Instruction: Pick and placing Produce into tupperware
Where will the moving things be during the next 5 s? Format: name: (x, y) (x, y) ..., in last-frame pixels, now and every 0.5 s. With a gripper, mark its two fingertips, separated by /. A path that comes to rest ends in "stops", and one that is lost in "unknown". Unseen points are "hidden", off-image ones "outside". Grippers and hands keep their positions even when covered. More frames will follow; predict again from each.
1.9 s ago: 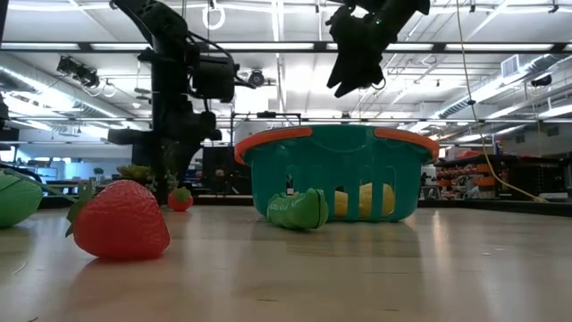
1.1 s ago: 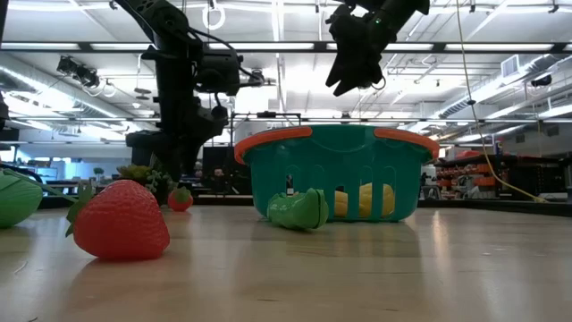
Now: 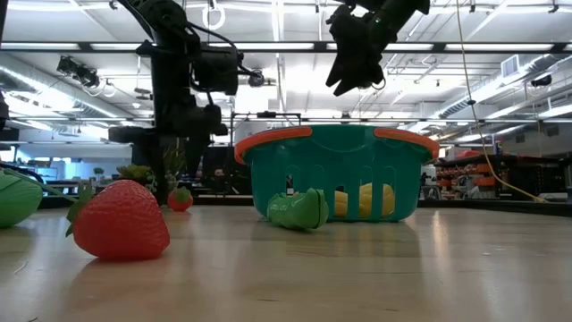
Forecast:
small red toy strawberry: (180, 199) (171, 199) (168, 199) (164, 199) (164, 199) (164, 199) (164, 199) hidden hidden hidden hidden
robot's left gripper: (191, 182)/(164, 187) (189, 198)/(161, 203) (184, 199)/(156, 203) (176, 197)/(151, 202) (175, 197)/(152, 202) (175, 197)/(157, 203) (177, 199)/(160, 204) (171, 210)/(153, 215) (164, 208)/(151, 211) (217, 156)/(213, 156) (154, 165)/(151, 161)

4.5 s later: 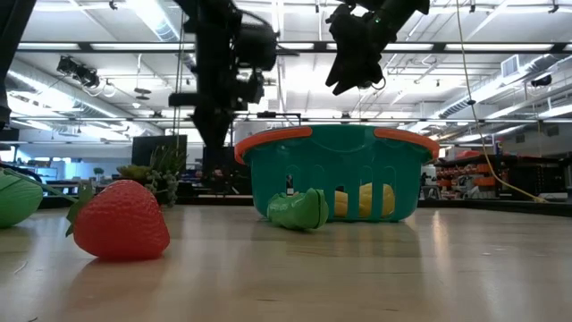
robot's left gripper: (217, 156)/(213, 156) (154, 165)/(151, 161) (124, 183)/(120, 179) (141, 189)/(134, 187) (147, 191)/(139, 188) (114, 204)/(103, 204) (134, 205)/(127, 206) (142, 207)/(135, 209) (151, 209)/(146, 211) (151, 209)/(146, 211) (175, 202)/(165, 205)

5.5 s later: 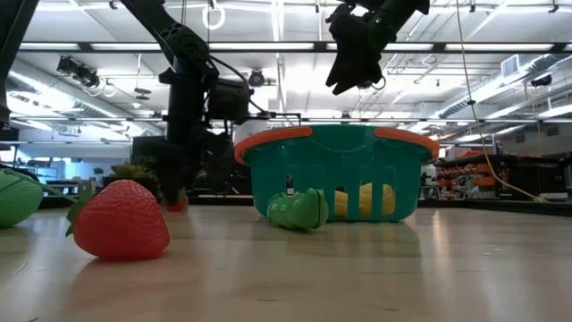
small red toy strawberry: (176, 199) (176, 199) (176, 199) (176, 199) (185, 182) (246, 119) (293, 125) (295, 173) (293, 196) stops
robot's left gripper: (184, 203)/(172, 207) (181, 204)/(169, 207) (182, 205)/(171, 209) (181, 206)/(172, 209) (182, 195)/(175, 197) (251, 125)/(247, 124) (305, 137)/(305, 132) (314, 178)/(317, 174) (297, 108)/(303, 94) (225, 38)/(243, 16) (27, 16)/(71, 20)
robot's right gripper: (327, 86)/(333, 93) (327, 86)/(333, 93) (327, 86)/(333, 93) (327, 86)/(333, 93) (327, 86)/(333, 93) (340, 96)/(349, 97) (358, 106)/(368, 106) (360, 109)/(370, 109) stops

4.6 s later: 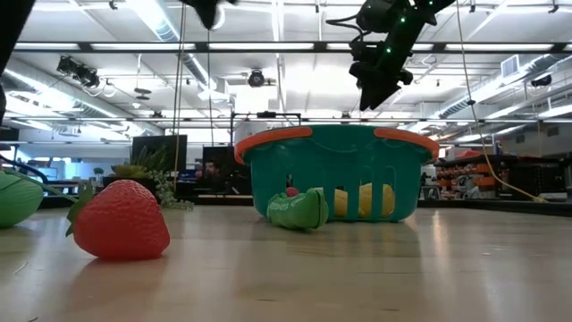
round green toy vegetable: (9, 199) (9, 199) (9, 199) (15, 199) (21, 199) (28, 199) (35, 199) (84, 178) (197, 126) (282, 114) (314, 156)
robot's left gripper: (209, 30)/(229, 7) outside/(38, 38) outside outside/(13, 197) outside/(33, 197) outside/(61, 198) outside/(67, 214) (29, 211)/(75, 212) (198, 132)/(227, 121) (292, 121)/(311, 106) (313, 153)/(334, 136)
robot's right gripper: (362, 110)/(371, 109) (361, 110)/(370, 109) (358, 109)/(367, 109) (354, 106)/(364, 106) (352, 105)/(361, 105) stops

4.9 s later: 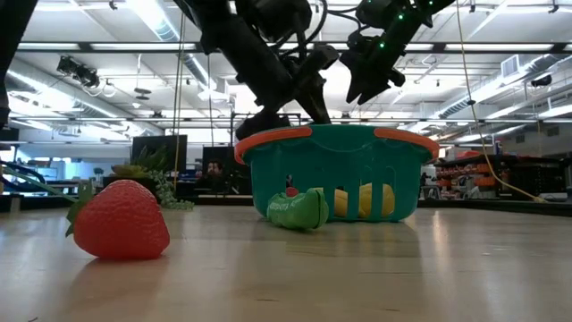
round green toy vegetable: (314, 152) (315, 171) (327, 194) (329, 195) (332, 196) (333, 196) (333, 196) (334, 196) (338, 195) (343, 194) (346, 194)
yellow toy banana: (355, 201) (355, 201) (358, 198) (358, 199) (358, 200) (358, 200) (358, 200) (357, 200) (352, 200) (347, 200) (343, 200)
robot's left gripper: (312, 153)/(333, 137) (313, 174)/(336, 158) (312, 173)/(340, 153) (310, 92)/(326, 65) (244, 55)/(254, 25) (116, 71)/(105, 43) (37, 47)/outside (33, 45)/outside (41, 48)/(5, 13) (42, 48)/(7, 14) (43, 49)/(10, 16)
robot's right gripper: (348, 102)/(358, 104) (348, 102)/(358, 104) (348, 102)/(358, 104) (342, 99)/(350, 102) (329, 8)/(325, 34) outside (254, 79)/(280, 107) (294, 125)/(324, 147) (291, 173)/(323, 190) (284, 159)/(319, 185) (280, 58)/(313, 97)

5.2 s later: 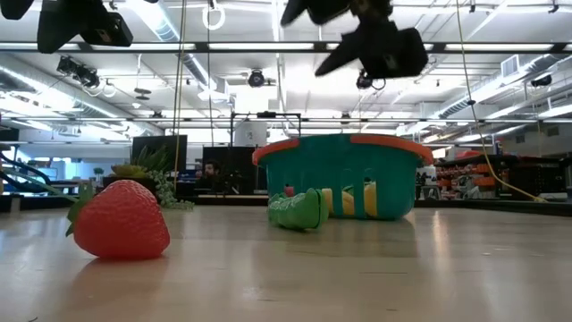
green toy pea pod: (298, 209) (298, 209) (298, 209) (298, 209) (298, 209) (298, 209) (298, 209) (296, 209) (292, 209) (293, 206) (277, 187)
robot's left gripper: (43, 48)/(11, 16) (42, 47)/(11, 17) (40, 45)/(14, 20) (47, 49)/(24, 27) (50, 50)/(30, 31) (64, 50)/(46, 33) stops
robot's right gripper: (286, 30)/(317, 75) outside/(299, 14) (273, 62)/(309, 96) (275, 79)/(310, 112) (285, 94)/(318, 122) (280, 134)/(321, 160) (289, 176)/(329, 194) (282, 190)/(322, 207) (274, 203)/(316, 221) (270, 212)/(311, 230) (277, 214)/(296, 222)

